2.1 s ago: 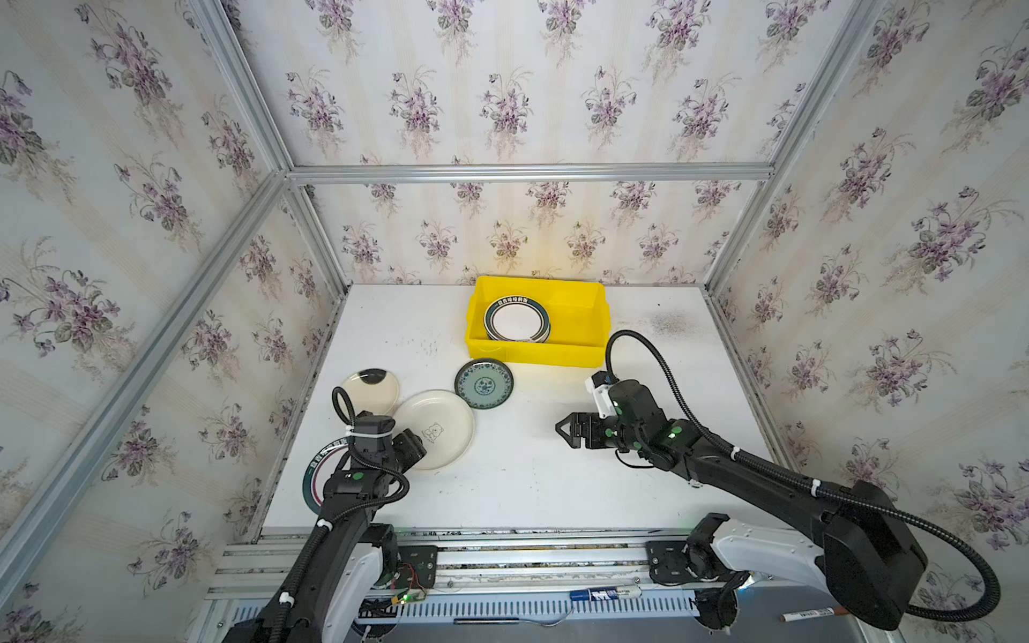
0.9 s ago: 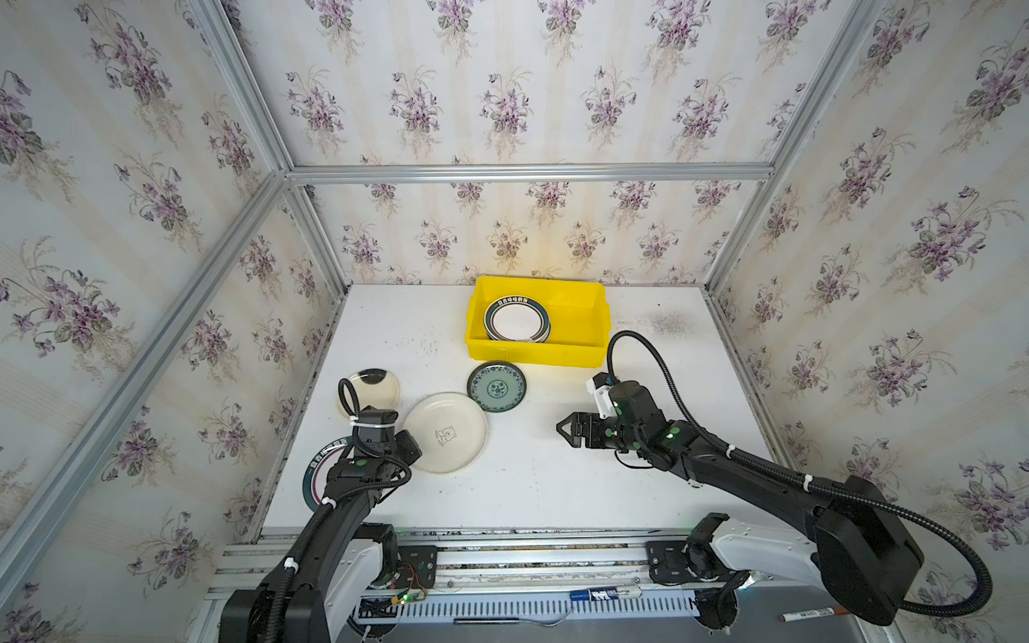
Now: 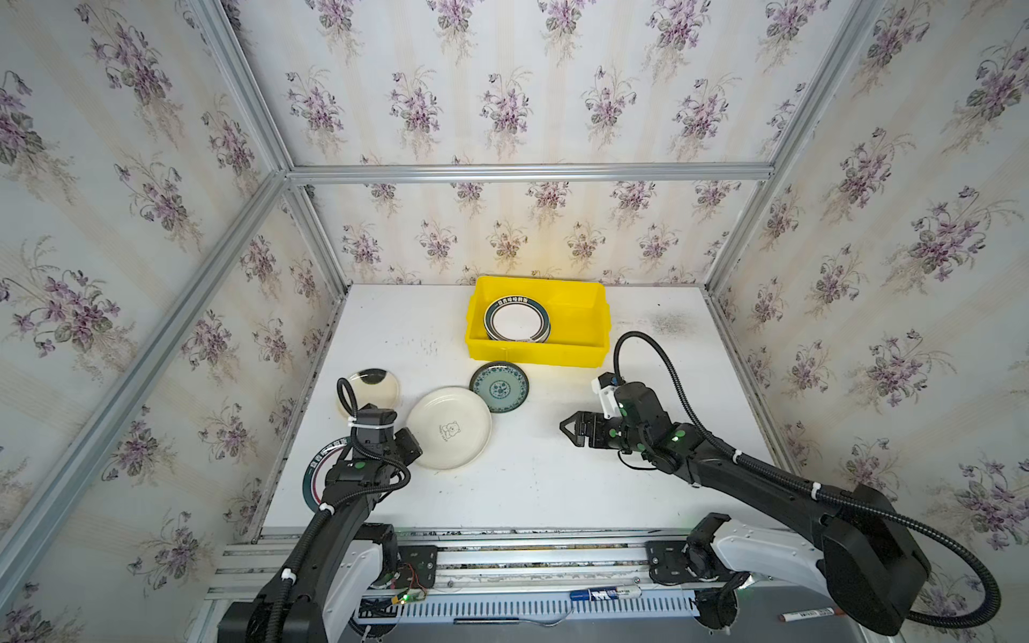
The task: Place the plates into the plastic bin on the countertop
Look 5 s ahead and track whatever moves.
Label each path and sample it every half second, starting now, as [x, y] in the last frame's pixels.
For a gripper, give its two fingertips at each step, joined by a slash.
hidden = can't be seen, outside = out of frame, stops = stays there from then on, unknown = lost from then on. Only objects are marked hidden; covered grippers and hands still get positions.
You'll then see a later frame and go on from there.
large cream plate: [449, 428] [453, 394] [476, 357] [499, 320] [508, 303] [514, 303] [517, 310] stops
robot's left gripper: [409, 446]/[411, 445] [413, 412]/[414, 411] [432, 369]/[433, 368] [456, 328]/[457, 328] [466, 304]/[468, 304] [480, 297]/[482, 297] [480, 302]/[482, 302] [472, 293]/[492, 293] [454, 304]/[494, 302] [431, 358]/[472, 350] [433, 392]/[460, 382]
robot's right gripper: [561, 425]/[587, 427] [568, 424]/[595, 425] [572, 421]/[600, 419] [575, 417]/[605, 411] [587, 419]/[619, 414] [595, 426]/[628, 425] [600, 426]/[634, 428] [599, 428]/[633, 431] [596, 423]/[628, 429] [593, 429]/[620, 435] [591, 434]/[614, 441]

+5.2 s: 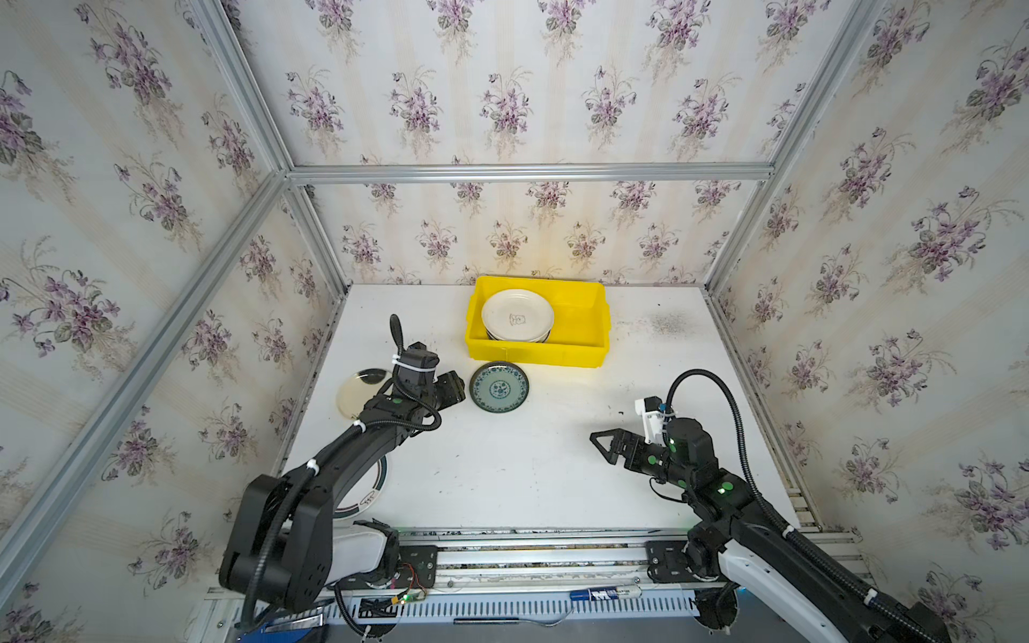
small teal patterned plate: [498, 387] [498, 387] [498, 387] [499, 387] [503, 386] [508, 399] [528, 383] [534, 346] [524, 314] [519, 305] [518, 317]
robot's left gripper: [440, 393]/[462, 384] [455, 401]/[470, 393] [464, 399]/[474, 393] [473, 392]/[476, 390] [476, 389]/[477, 388] [480, 401]/[482, 401] [497, 379]/[499, 378] [505, 337]/[507, 337] [498, 306]/[500, 306] [497, 291]/[499, 291] [488, 299]/[506, 299]
robot's right gripper: [591, 436]/[614, 444] [593, 436]/[617, 444] [595, 436]/[619, 444] [597, 436]/[622, 446] [601, 434]/[625, 443] [601, 435]/[626, 444] [598, 421]/[624, 429] [598, 414]/[624, 419] [604, 419]/[628, 424] stops

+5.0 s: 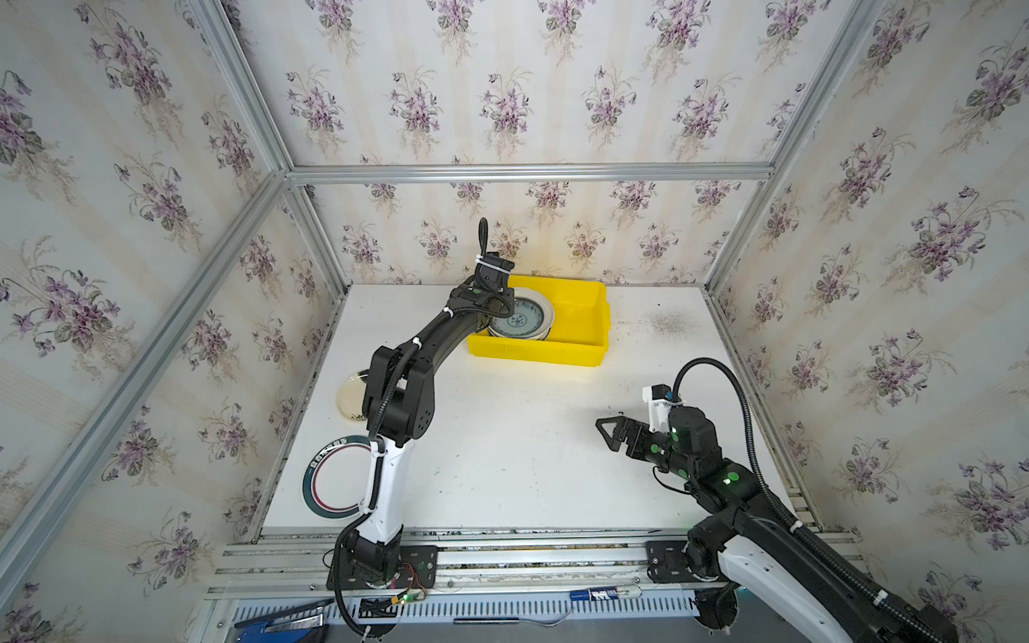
robot's left gripper: [488, 299]/[506, 299] [465, 275]/[504, 275] [396, 318]/[438, 307] [354, 377]/[391, 352] [341, 412]/[371, 380] [333, 423]/[359, 390] [335, 418]/[359, 389] [343, 412]/[356, 397] [349, 409]/[354, 403] [352, 398]/[354, 396] [351, 393]/[353, 391]
robot's right gripper: [597, 422]/[625, 430] [599, 411]/[626, 418] [597, 408]/[624, 414] [593, 403]/[618, 408] [586, 396]/[610, 402] [579, 391]/[600, 402] [575, 387]/[594, 400] stops

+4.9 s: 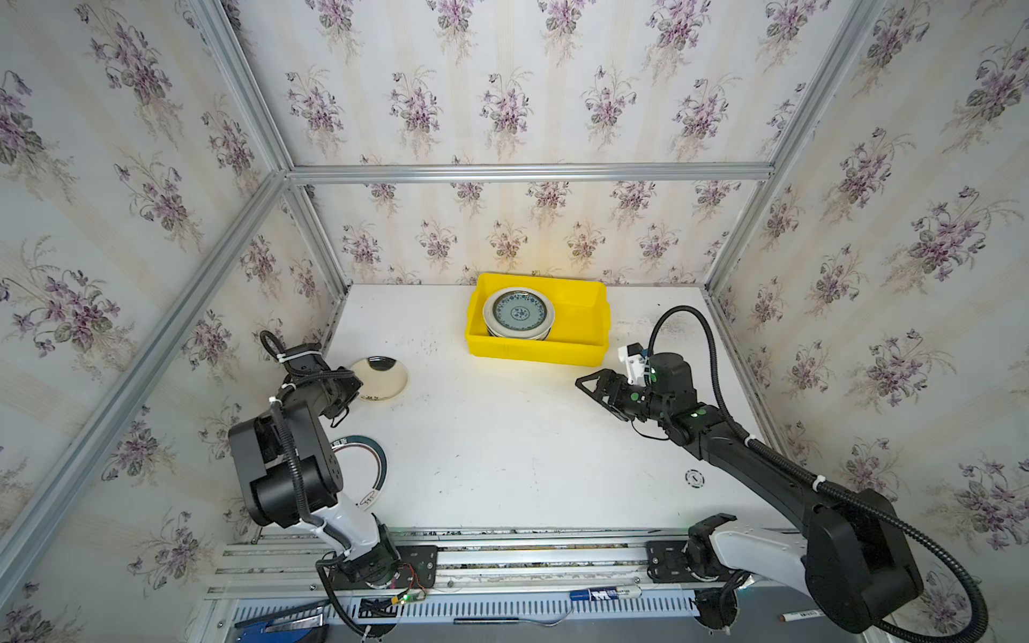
small cream plate with black patch: [378, 378] [386, 375] [407, 358] [434, 336] [460, 325] [487, 315] [513, 304] [513, 312] [521, 312] stops
robot's left gripper: [351, 393]/[353, 391] [361, 390]/[363, 389] [381, 373]/[383, 371] [406, 348]/[408, 347] [448, 329]/[450, 328] [470, 315]/[472, 314] [488, 300]/[489, 299] [490, 306]/[492, 305] [482, 296]/[499, 295] [447, 307]/[487, 303] [394, 399]/[437, 385]
robot's right gripper: [576, 382]/[594, 396] [577, 382]/[593, 396] [577, 382]/[592, 396] [577, 382]/[593, 396] [593, 377]/[615, 386] [602, 381]/[626, 389] [603, 384]/[627, 392] [603, 385]/[628, 394] stops

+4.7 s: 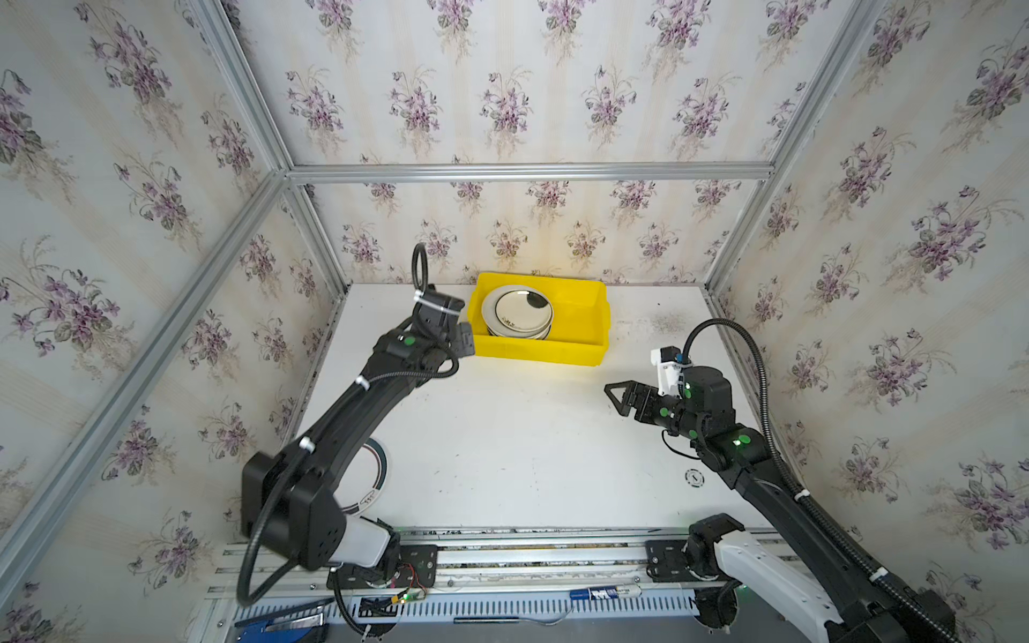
white plate with green and red rim: [344, 476] [344, 476] [344, 476] [351, 475] [362, 474] [379, 468] [415, 445] [421, 444] [421, 444] [424, 440] [429, 434]
robot's left gripper: [419, 344]/[462, 337] [381, 421]/[424, 402] [358, 472]/[397, 442] [366, 472]/[404, 445] [386, 461]/[424, 440] [413, 448]/[451, 433] [451, 429]/[488, 420] [422, 436]/[458, 417] [388, 472]/[414, 442] [398, 471]/[414, 450] [401, 463]/[409, 453]
robot's right gripper: [606, 388]/[631, 394] [605, 391]/[634, 397] [607, 393]/[636, 399] [610, 393]/[641, 399] [613, 397]/[643, 404] [615, 397]/[645, 405] [615, 397]/[645, 404] [614, 399]/[644, 406] [600, 396]/[622, 403] [592, 393]/[607, 398] [594, 397]/[611, 404]

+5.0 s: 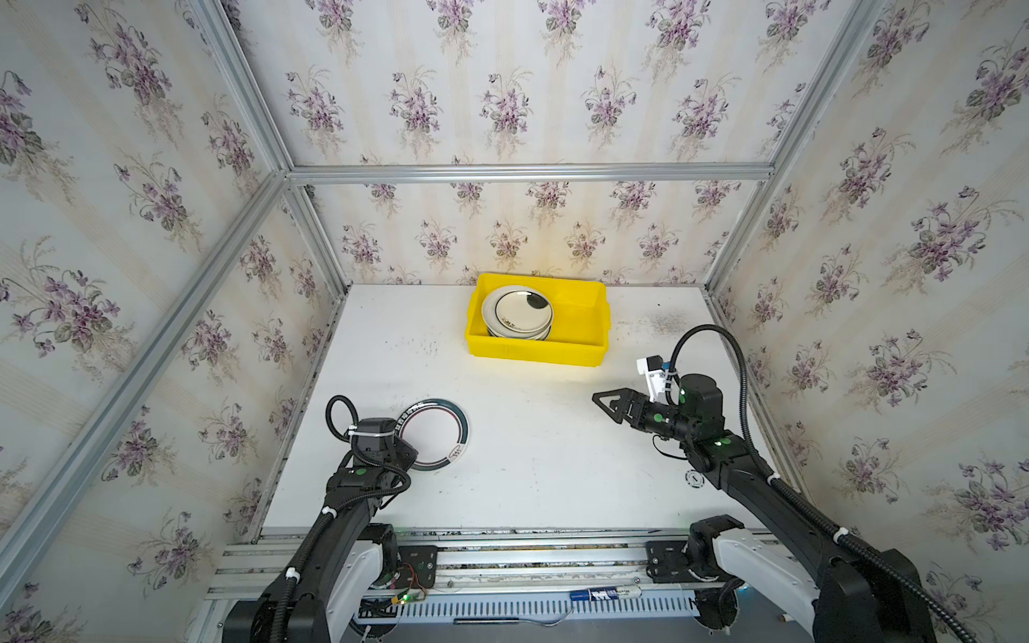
white plate with green and red rim: [429, 434] [439, 412] [441, 407] [439, 412] [450, 394] [466, 354] [497, 311] [515, 301] [514, 305] [515, 309] [521, 312]
robot's left gripper: [401, 463]/[409, 453] [410, 436]/[411, 434] [412, 427]/[414, 425] [411, 425]/[412, 423] [417, 407]/[419, 406] [425, 365]/[427, 363] [463, 305]/[465, 303] [490, 292]/[492, 291] [488, 302]/[490, 301] [474, 300]/[485, 295] [449, 294]/[485, 285]
robot's right gripper: [594, 397]/[611, 404] [597, 397]/[617, 406] [599, 396]/[620, 406] [600, 395]/[621, 406] [603, 389]/[623, 401] [609, 386]/[631, 398] [614, 385]/[637, 398] [625, 390]/[653, 402] [629, 394]/[658, 407] stops

